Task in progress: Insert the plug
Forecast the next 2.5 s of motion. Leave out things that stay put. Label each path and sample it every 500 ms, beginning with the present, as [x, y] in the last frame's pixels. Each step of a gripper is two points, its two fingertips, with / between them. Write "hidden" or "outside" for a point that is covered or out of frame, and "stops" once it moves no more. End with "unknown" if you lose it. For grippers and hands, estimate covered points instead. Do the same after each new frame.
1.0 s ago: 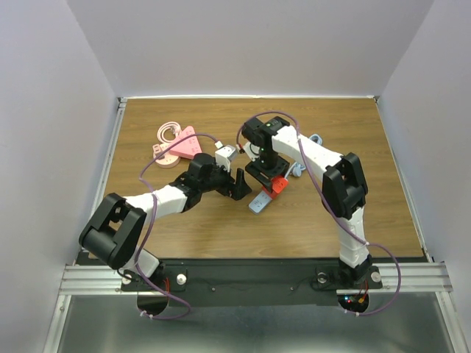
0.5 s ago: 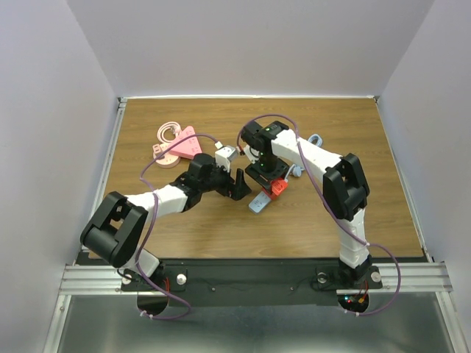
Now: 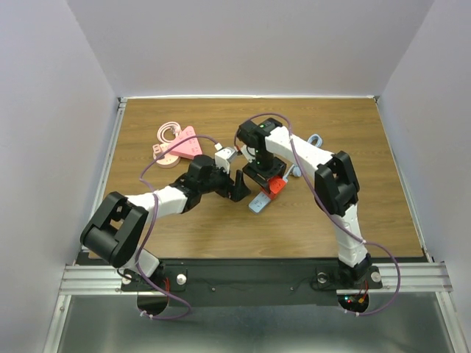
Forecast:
red cube plug: [274, 187] [273, 188] [271, 186] [268, 179] [266, 175] [266, 175]
light blue power strip: [268, 194] [268, 194] [267, 193] [264, 187] [262, 183] [262, 183]
robot's left gripper: [235, 182]/[250, 192] [232, 184]/[248, 193] [228, 176]/[245, 184] [222, 152]/[242, 157] [164, 124]/[189, 119] [137, 121]/[164, 112]
robot's right gripper: [269, 190]/[280, 179] [267, 190]/[279, 179] [266, 189]/[278, 178] [259, 166]/[280, 153] [300, 137]/[326, 136] [321, 130]/[347, 136]

